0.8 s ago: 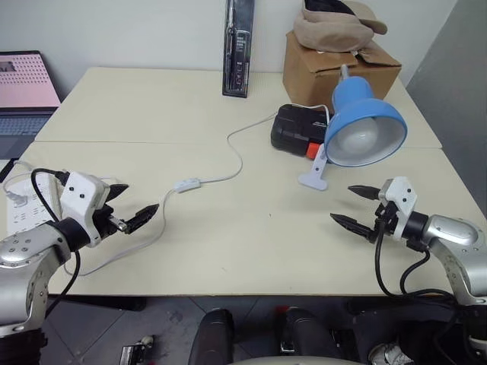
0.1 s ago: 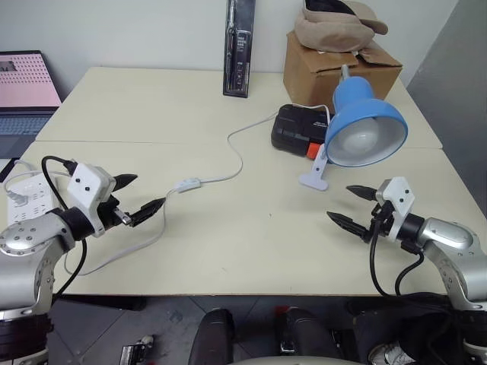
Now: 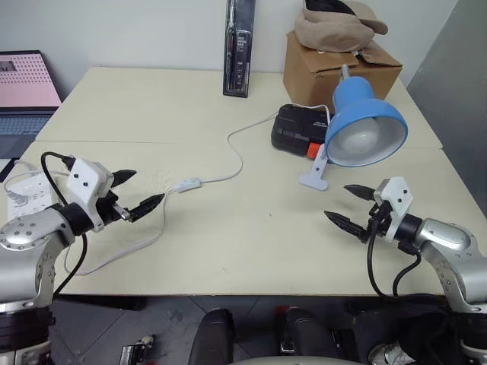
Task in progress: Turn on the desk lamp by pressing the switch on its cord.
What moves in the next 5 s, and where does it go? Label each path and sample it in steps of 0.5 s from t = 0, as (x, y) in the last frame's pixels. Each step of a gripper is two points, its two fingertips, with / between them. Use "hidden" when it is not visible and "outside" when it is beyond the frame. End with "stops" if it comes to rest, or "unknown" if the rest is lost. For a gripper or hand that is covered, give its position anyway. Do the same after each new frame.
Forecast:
white inline cord switch: (187, 185) (187, 185) (188, 185) (195, 188) (242, 185) (277, 179) stops
left gripper: (137, 172)/(165, 194) (163, 170)/(183, 189) (176, 180)/(191, 195) (187, 187)/(196, 198) (233, 183)/(240, 194) (268, 176)/(275, 187) stops
right gripper: (343, 186)/(323, 211) (318, 198)/(297, 222) (308, 196)/(288, 222) (303, 195)/(282, 222) (301, 200)/(278, 217) (289, 197)/(276, 200) (283, 182)/(277, 177) (281, 176)/(273, 168) (279, 177)/(273, 170) (278, 180)/(273, 175) (280, 179)/(275, 174)

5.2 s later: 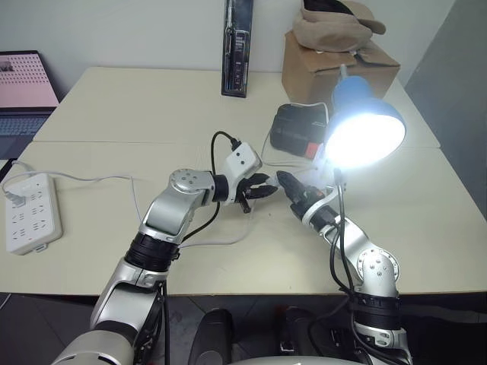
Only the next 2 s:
white inline cord switch: (279, 179) (279, 179) (274, 184) (269, 190) (266, 193)
left gripper: (269, 176)/(278, 189) (269, 176)/(277, 189) (265, 179)/(272, 194) (259, 182)/(266, 200) (250, 179)/(256, 205)
right gripper: (282, 178)/(277, 171) (278, 178)/(272, 170) (295, 186)/(283, 188) (315, 195)/(296, 212) (329, 202)/(306, 227)

